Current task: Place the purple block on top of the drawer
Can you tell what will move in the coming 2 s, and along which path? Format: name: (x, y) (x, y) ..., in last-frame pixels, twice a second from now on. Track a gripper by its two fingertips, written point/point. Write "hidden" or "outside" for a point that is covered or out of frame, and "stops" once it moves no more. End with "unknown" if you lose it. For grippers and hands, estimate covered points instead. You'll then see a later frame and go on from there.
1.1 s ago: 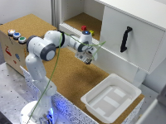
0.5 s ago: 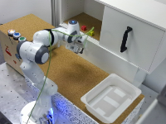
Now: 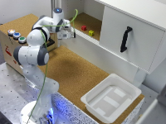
robot gripper: (61, 39)/(65, 39) (48, 34)/(51, 35) (41, 30)/(45, 32) (39, 31)/(42, 32) (37, 31)/(42, 34)

